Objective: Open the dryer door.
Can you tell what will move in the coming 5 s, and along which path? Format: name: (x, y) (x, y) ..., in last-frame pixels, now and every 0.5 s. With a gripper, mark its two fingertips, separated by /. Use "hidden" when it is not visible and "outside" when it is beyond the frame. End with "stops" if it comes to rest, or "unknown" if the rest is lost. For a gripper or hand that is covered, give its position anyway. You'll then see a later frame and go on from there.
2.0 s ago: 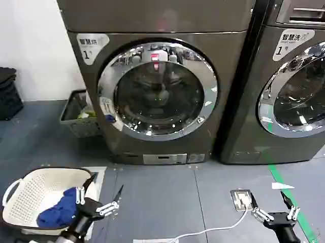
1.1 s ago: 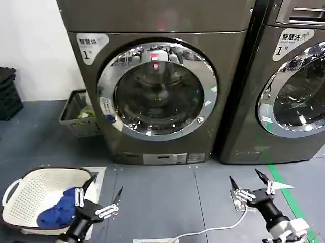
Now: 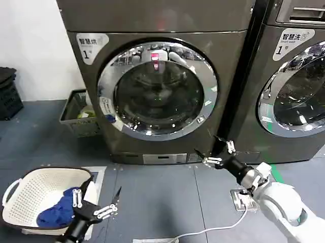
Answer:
right gripper: (194, 149)/(214, 135) (182, 140)/(201, 126) (169, 134)/(188, 120) (156, 128)/(175, 114) (147, 126)/(166, 112) (136, 123)/(157, 109) (127, 119)/(149, 104) (120, 116)/(142, 100) (113, 114)/(134, 99) (107, 114)/(128, 100) (104, 116)/(123, 101)

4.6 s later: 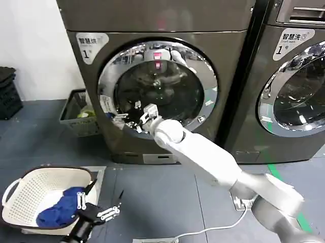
round chrome-rimmed dryer door: (158, 91) (158, 91) (158, 91) (159, 90) (159, 90) (158, 90) (157, 92) (156, 93) (154, 97) (153, 101) (156, 107)
left gripper: (97, 178)/(123, 190) (97, 178)/(123, 190) (97, 178)/(123, 190) (99, 179)/(125, 191) (100, 179)/(125, 191) (100, 179)/(125, 191) (98, 179)/(124, 190) (94, 177)/(121, 188) (77, 170)/(104, 179) (57, 155)/(83, 163) (58, 146)/(83, 154)
right gripper: (106, 114)/(126, 100) (104, 116)/(122, 102) (102, 117)/(119, 104) (101, 119)/(118, 105) (102, 121)/(118, 106) (101, 124)/(117, 107) (99, 129)/(114, 109) (96, 132)/(112, 111) (94, 140)/(109, 116) (96, 150)/(110, 125) (107, 163)/(116, 135)

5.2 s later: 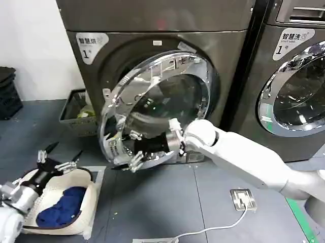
round chrome-rimmed dryer door: (156, 110) (159, 113) (160, 113) (162, 115) (172, 124) (183, 132) (206, 141) (232, 145) (251, 142) (262, 130) (273, 118)
left gripper: (58, 142)/(82, 150) (79, 132)/(100, 149) (101, 124)/(115, 145) (115, 123)/(128, 144) (135, 122)/(148, 145) (157, 122)/(169, 147) (179, 122)/(193, 148) (192, 122)/(208, 149) (201, 120)/(218, 144) (211, 114)/(229, 135) (221, 107)/(239, 125)
right gripper: (111, 169)/(119, 139) (133, 174)/(130, 144) (167, 176)/(169, 144) (198, 169)/(204, 139) (258, 161)/(271, 136) (306, 154)/(324, 133) outside outside outside outside outside

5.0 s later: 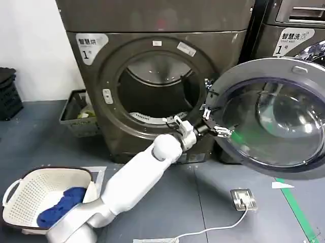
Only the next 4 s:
left gripper: (221, 107)/(239, 125) (183, 119)/(201, 134) (145, 131)/(164, 142) (110, 145)/(129, 151) (86, 164)/(107, 163) (63, 183)/(84, 175) (45, 198)/(68, 184) (49, 197)/(70, 182) (50, 198)/(71, 182)

